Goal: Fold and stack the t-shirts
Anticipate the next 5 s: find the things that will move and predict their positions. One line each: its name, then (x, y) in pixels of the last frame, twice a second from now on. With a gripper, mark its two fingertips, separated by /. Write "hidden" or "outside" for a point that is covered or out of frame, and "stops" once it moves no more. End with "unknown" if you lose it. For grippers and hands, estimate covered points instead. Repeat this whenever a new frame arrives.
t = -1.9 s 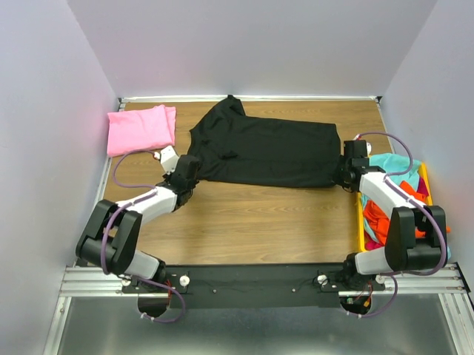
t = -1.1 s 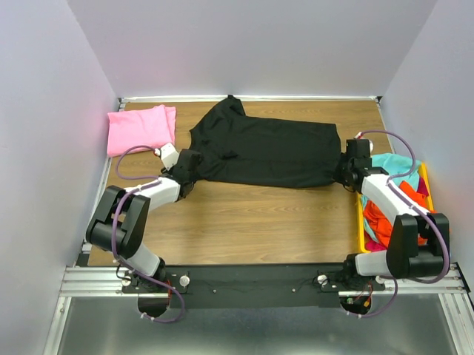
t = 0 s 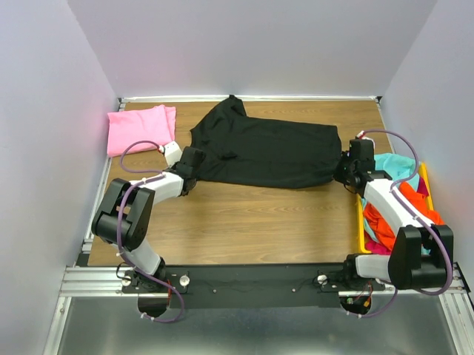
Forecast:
black t-shirt: (263, 149) (260, 152) (257, 157) stops
robot's left gripper: (185, 179)/(185, 179) (181, 182)/(181, 182) (168, 187)/(181, 177) (192, 172)/(212, 165) (216, 162)/(236, 158) (219, 170)/(238, 165) (219, 169)/(238, 164) (221, 172)/(240, 167) (225, 164)/(244, 160) (226, 160)/(245, 157) (229, 151)/(248, 150)
robot's right gripper: (335, 175)/(335, 175) (336, 179)/(336, 179) (332, 175)/(348, 183) (325, 168)/(343, 175) (322, 161)/(341, 168) stops

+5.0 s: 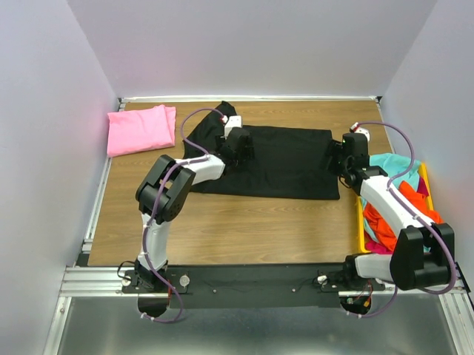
robot's left gripper: (229, 151)/(248, 150) (222, 149)/(241, 147) (225, 151)/(238, 150) (225, 154)/(234, 154) (228, 153)/(229, 153) (231, 152)/(231, 152) (233, 150)/(234, 150) (220, 147)/(241, 145) (213, 165)/(234, 162) (210, 171)/(230, 168) (209, 178)/(229, 174)
robot's right gripper: (322, 162)/(341, 169) (320, 161)/(339, 168) (319, 162)/(338, 168) (319, 162)/(338, 169) (319, 162)/(338, 169) (319, 162)/(338, 168) (319, 162)/(338, 168) (307, 165)/(326, 170) (290, 173)/(309, 175) (289, 177)/(308, 180) (293, 183)/(312, 187)

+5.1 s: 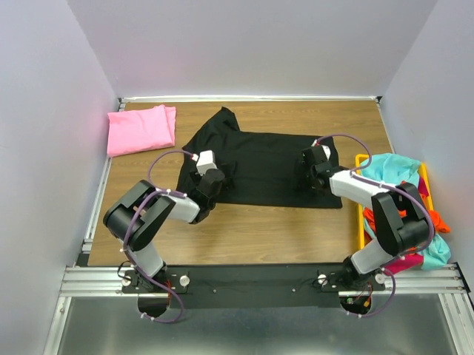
black t-shirt: (256, 166) (261, 180) (261, 180) (261, 180) (258, 186) (256, 191) stops
robot's left gripper: (210, 179)/(230, 176) (214, 193)/(234, 189) (219, 176)/(240, 172) (221, 181)/(241, 179) (215, 189)/(235, 185) (209, 179)/(231, 175) (197, 132)/(219, 127) (202, 123)/(221, 121) (203, 126)/(221, 124) (208, 124)/(222, 123) (208, 128)/(221, 127)
robot's right gripper: (294, 185)/(313, 189) (297, 199)/(317, 204) (289, 177)/(310, 181) (286, 184)/(307, 187) (282, 193)/(303, 196) (278, 181)/(300, 184) (303, 141)/(325, 148) (320, 153)/(337, 159) (323, 155)/(335, 160) (327, 156)/(331, 157) (328, 156)/(330, 157)

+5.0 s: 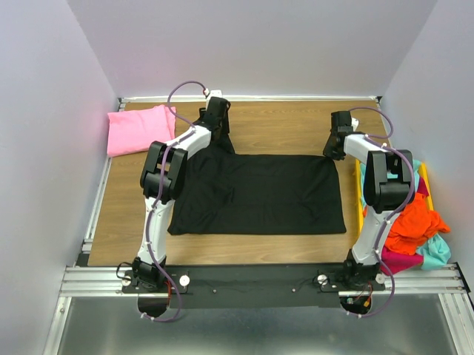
black t-shirt: (256, 191) (256, 191) (255, 187) (255, 182) (253, 171) (253, 176) (254, 182) stops
robot's left gripper: (208, 128)/(221, 127) (212, 128)/(221, 127) (216, 130)/(216, 130) (212, 116)/(212, 116) (206, 109)/(206, 109) (201, 131)/(201, 131) (196, 141)/(196, 141) (189, 168)/(199, 166) (188, 159)/(201, 156) (182, 159)/(193, 156) (181, 159)/(192, 156)
robot's right gripper: (328, 156)/(331, 157) (327, 156)/(330, 157) (327, 156)/(327, 156) (327, 144)/(327, 144) (328, 140)/(328, 140) (332, 152)/(332, 152) (335, 161)/(335, 161) (331, 172)/(346, 178) (266, 159)/(280, 159) (217, 177)/(224, 175) (215, 179)/(221, 177)

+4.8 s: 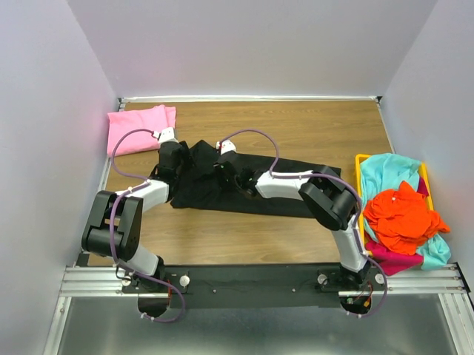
robot's left gripper: (181, 159)/(192, 156) (181, 159)/(193, 156) (181, 160)/(193, 156) (182, 160)/(193, 157) (184, 161)/(195, 158) (184, 160)/(195, 157) (185, 161)/(196, 158) (185, 160)/(196, 157) (190, 159)/(202, 156) (216, 163)/(227, 162) (220, 167)/(231, 166)
robot's right gripper: (215, 181)/(222, 178) (218, 178)/(221, 176) (222, 177)/(222, 177) (224, 175)/(224, 175) (223, 176)/(225, 176) (222, 178)/(226, 176) (225, 182)/(227, 181) (228, 183)/(228, 183) (224, 185)/(235, 180) (245, 182)/(266, 178) (268, 191)/(289, 191)

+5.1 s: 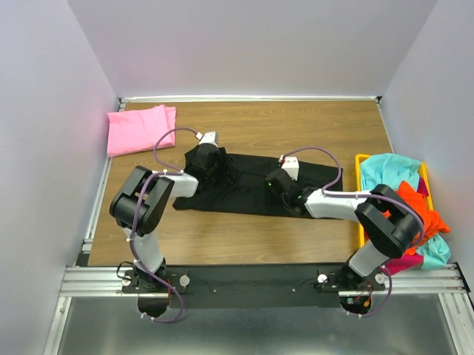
black t-shirt: (258, 185) (258, 186) (256, 190) (251, 193) (250, 192) (250, 192) (249, 190) stops
robot's left gripper: (221, 166)/(231, 165) (224, 163)/(234, 162) (228, 156)/(238, 156) (230, 146)/(240, 146) (215, 158)/(226, 157) (215, 173)/(225, 172) (222, 163)/(231, 163) (223, 161)/(233, 161) (215, 150)/(229, 150) (213, 174)/(226, 174) (220, 166)/(233, 166)
robot's right gripper: (269, 193)/(290, 193) (264, 194)/(285, 195) (252, 204)/(272, 204) (245, 216)/(266, 213) (270, 212)/(293, 211) (277, 219)/(301, 220) (273, 222)/(296, 222) (248, 230)/(271, 227) (244, 231)/(267, 227) (256, 235)/(280, 232) (250, 236)/(273, 233)

